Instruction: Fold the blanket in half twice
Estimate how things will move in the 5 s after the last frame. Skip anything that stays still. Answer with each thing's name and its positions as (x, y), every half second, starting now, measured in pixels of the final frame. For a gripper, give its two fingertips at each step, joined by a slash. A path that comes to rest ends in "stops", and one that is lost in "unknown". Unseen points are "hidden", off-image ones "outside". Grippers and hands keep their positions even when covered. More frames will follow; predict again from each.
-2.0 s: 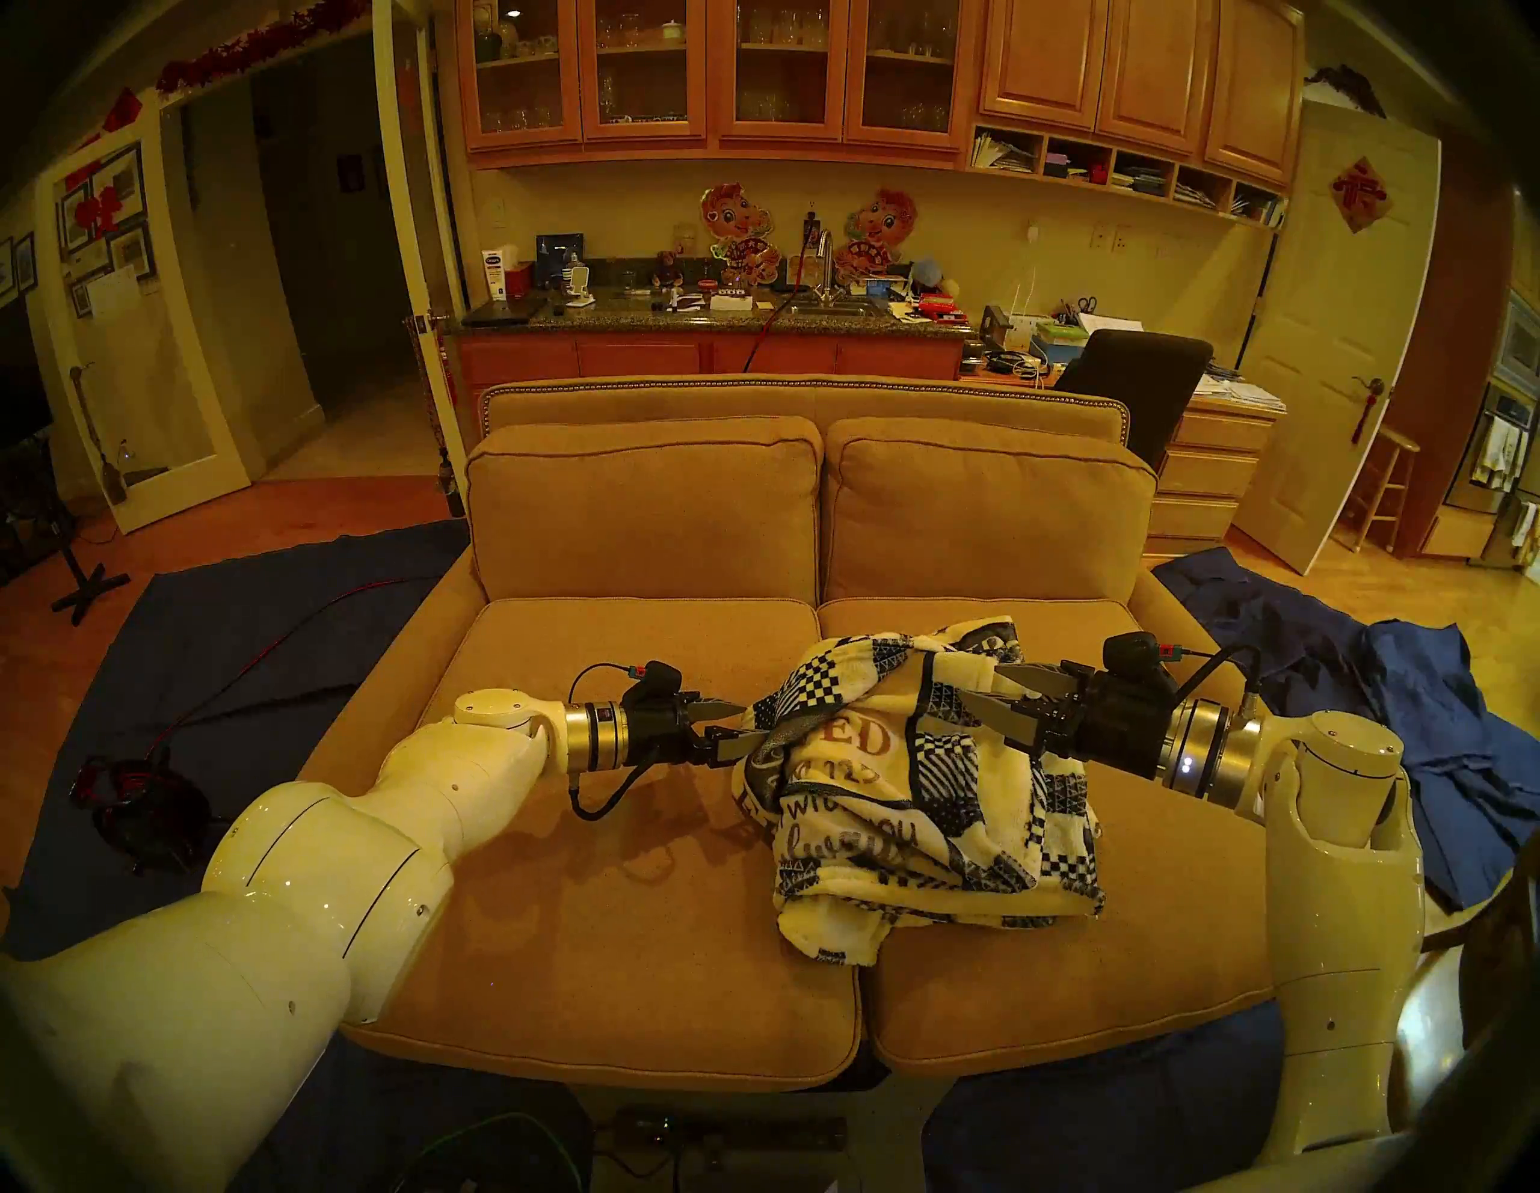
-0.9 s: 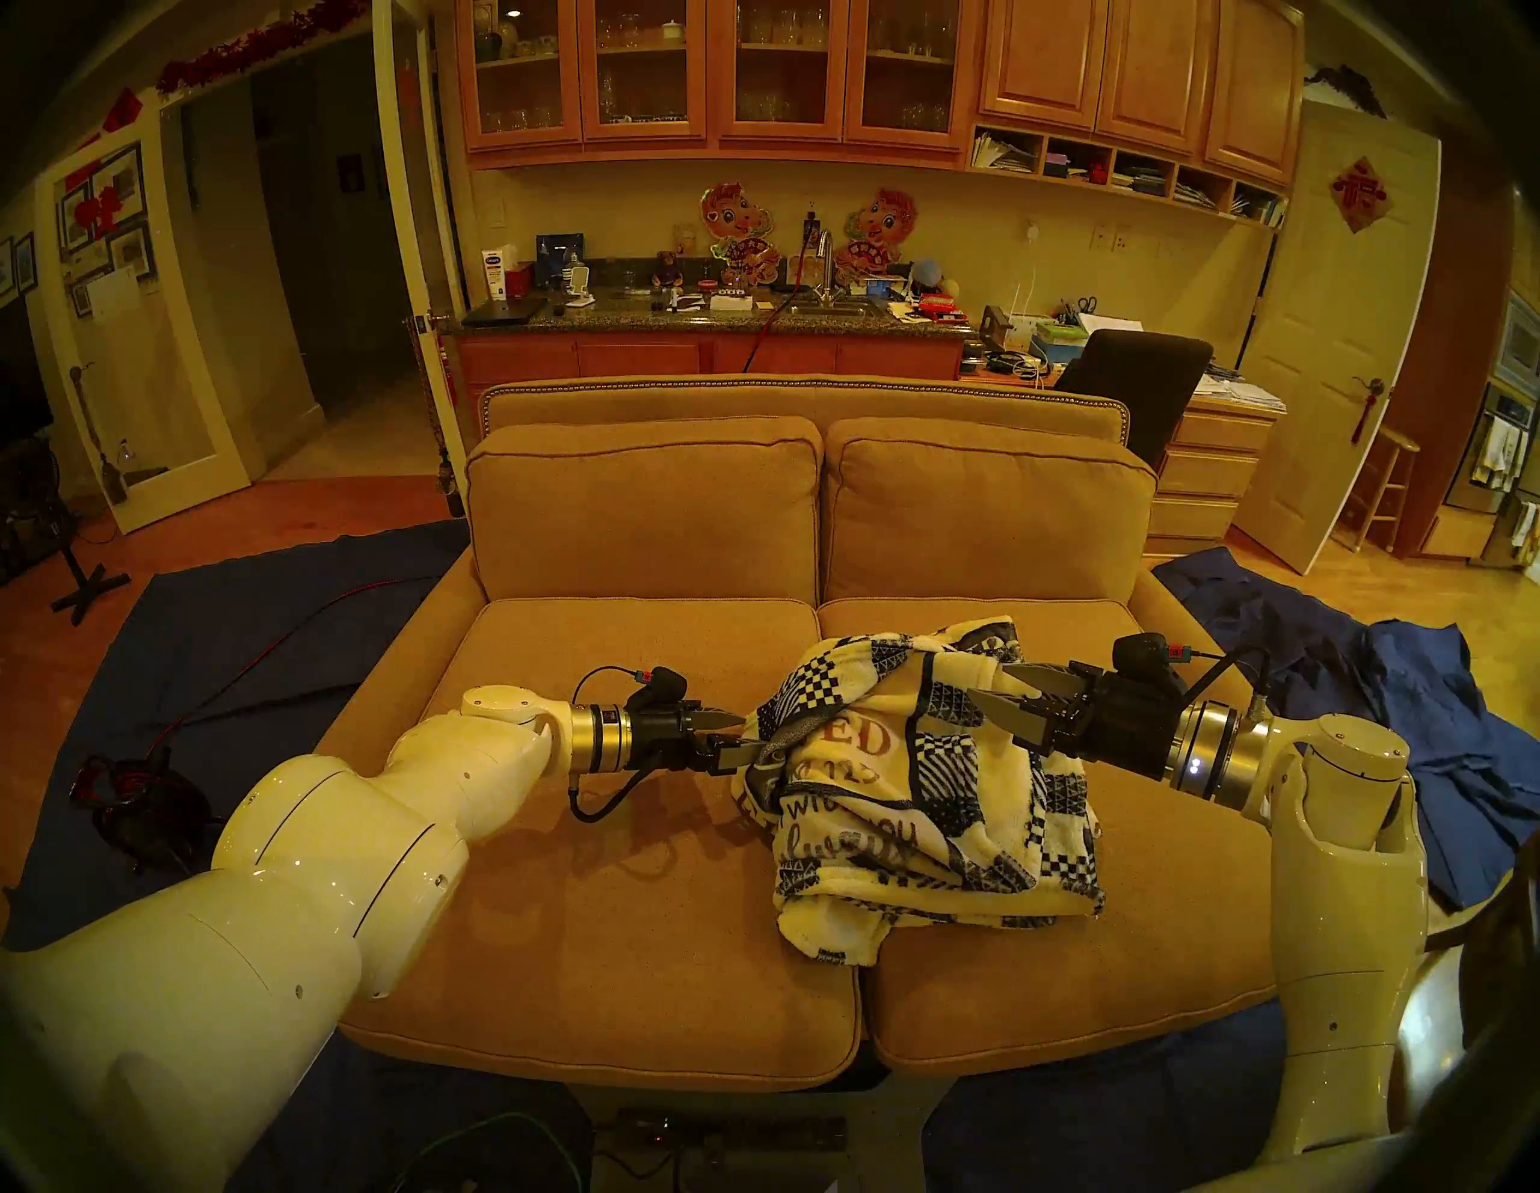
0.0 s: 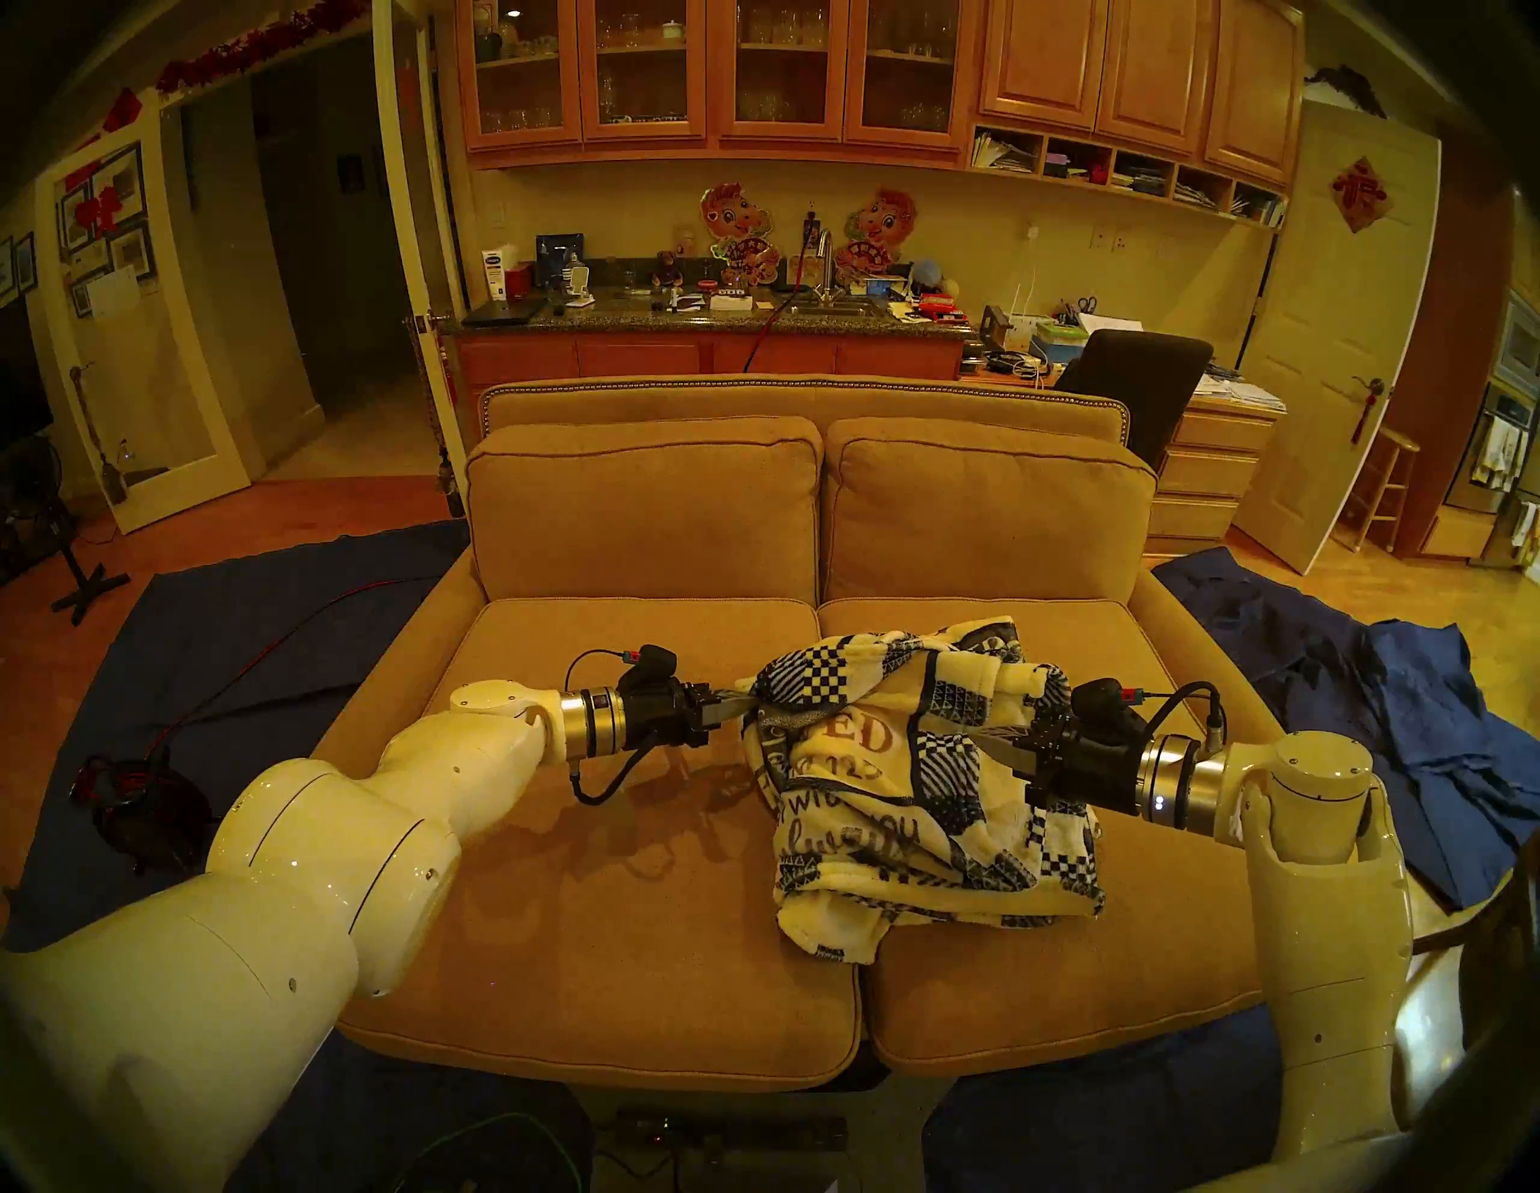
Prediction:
robot's left gripper: (723, 697)/(724, 698) (713, 680)/(713, 680) (724, 658)/(725, 659) (752, 666)/(752, 667) (781, 676)/(781, 677) (790, 724)/(790, 725) (787, 751)/(787, 752) (787, 776)/(787, 778) (816, 831)/(816, 833) (812, 860)/(812, 862) (820, 863)/(820, 865)
robot's right gripper: (1005, 742)/(1004, 742) (938, 745)/(937, 746) (897, 763)/(896, 764) (881, 748)/(880, 749) (874, 720)/(873, 721) (865, 708)/(864, 708) (896, 707)/(895, 708) (974, 730)/(973, 731) (983, 688)/(982, 689) (904, 655)/(903, 656) (855, 700)/(854, 701)

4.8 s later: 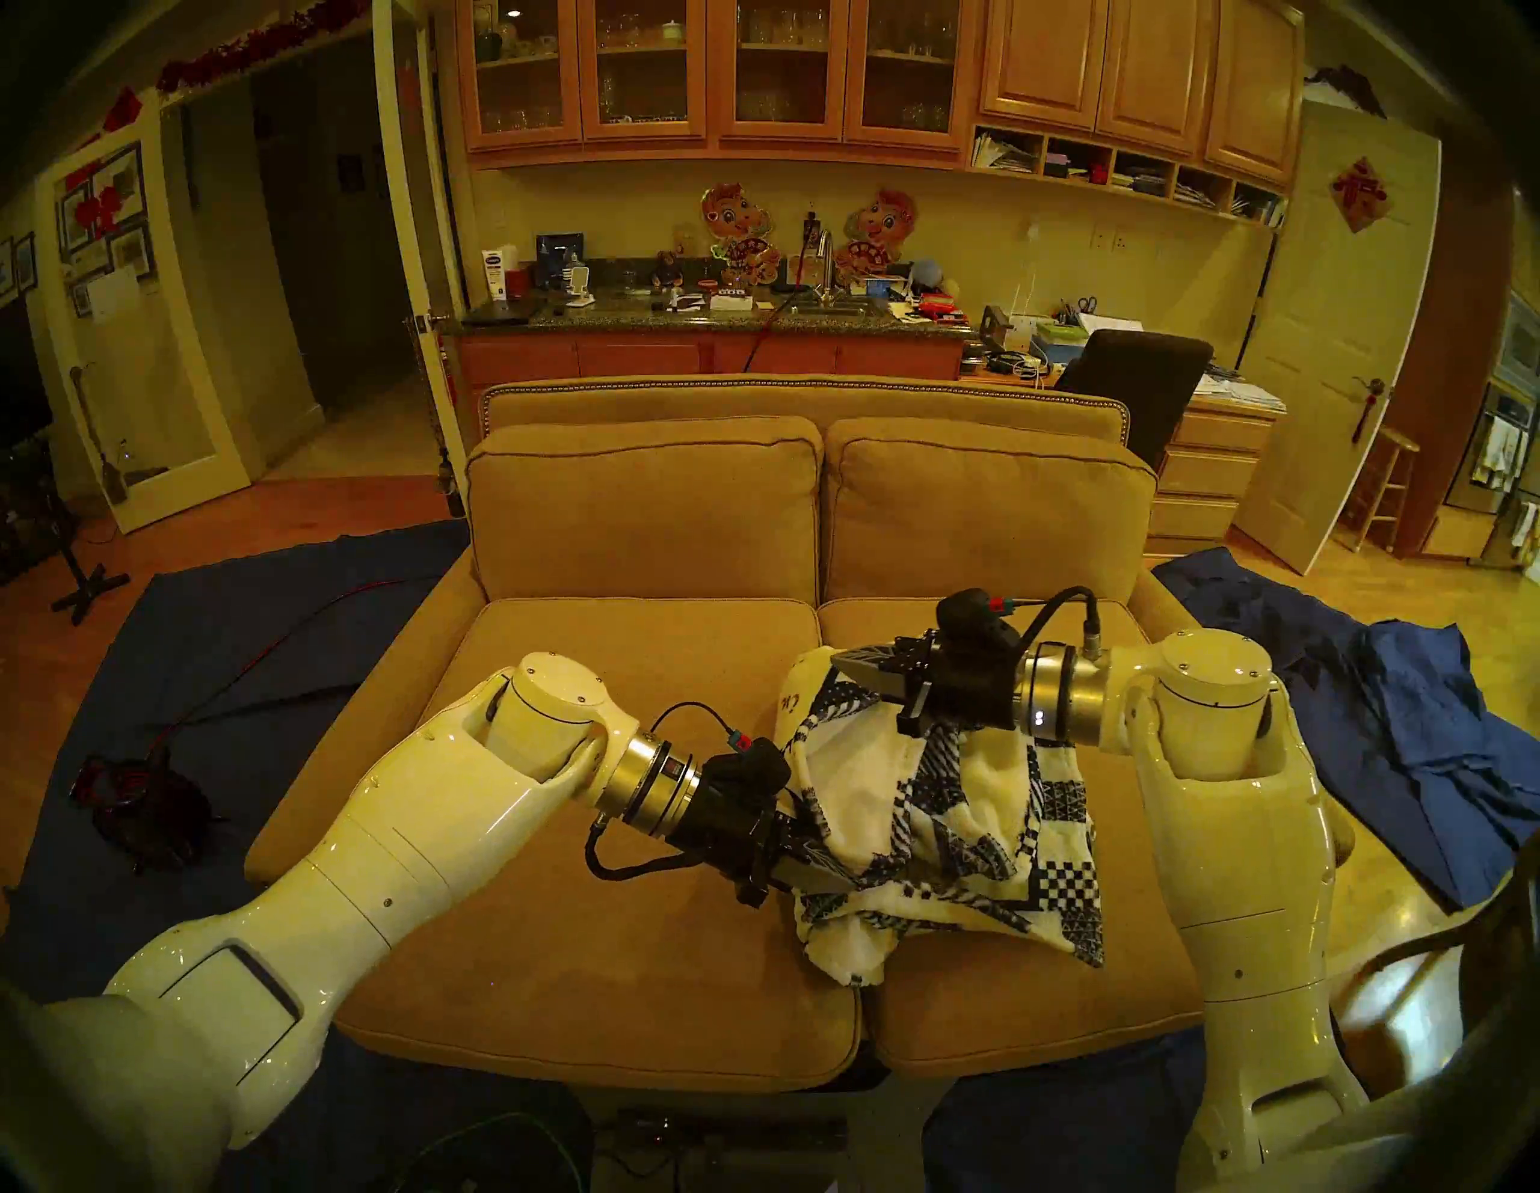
robot's left gripper: (817, 862)/(817, 864) (819, 864)/(819, 866) (820, 864)/(820, 866) (822, 866)/(822, 869) (824, 857)/(823, 870) (823, 794)/(825, 871) (722, 635)/(744, 696) (681, 493)/(722, 544) (672, 428)/(726, 476) (683, 425)/(745, 477) (662, 456)/(725, 504)
robot's right gripper: (870, 673)/(869, 674) (832, 715)/(831, 717) (788, 697)/(787, 698) (820, 741)/(819, 742) (862, 748)/(861, 749) (862, 771)/(861, 772) (861, 794)/(860, 795) (858, 810)/(858, 811) (883, 758)/(882, 759) (975, 664)/(974, 665) (1031, 631)/(1029, 632)

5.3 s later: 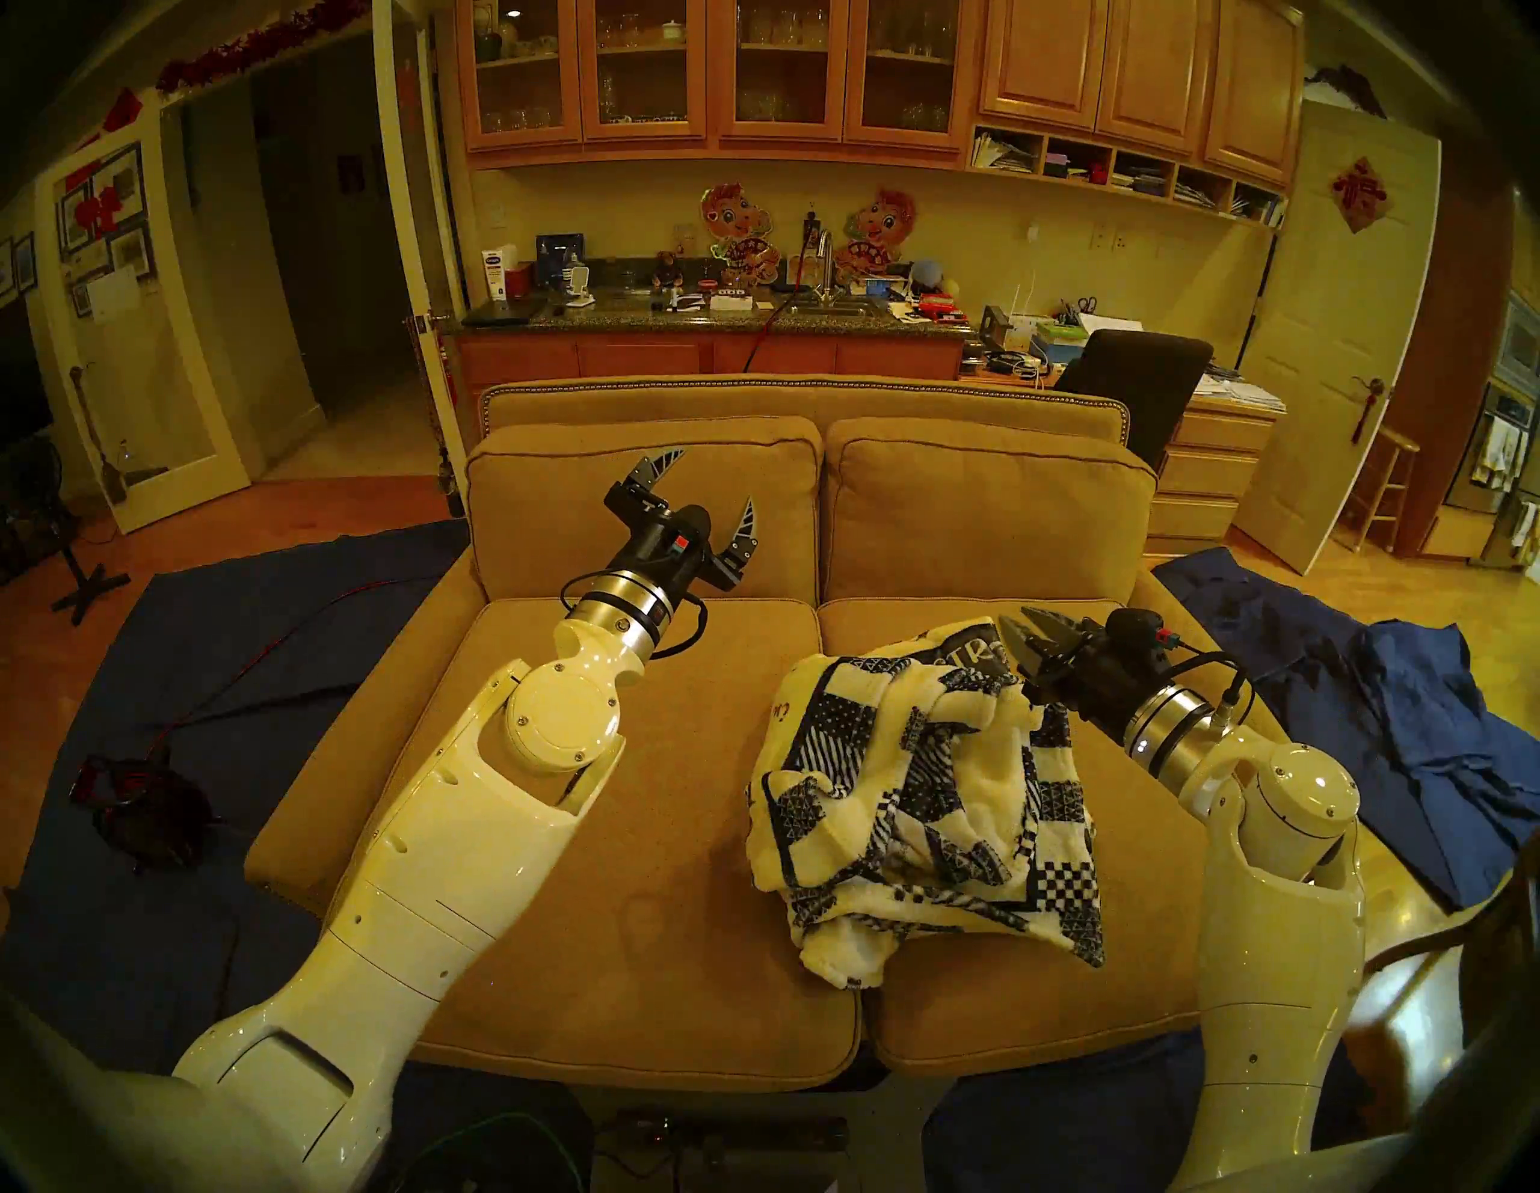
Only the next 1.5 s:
robot's right gripper: (1045, 634)/(1036, 637) (1071, 618)/(1015, 636) stops

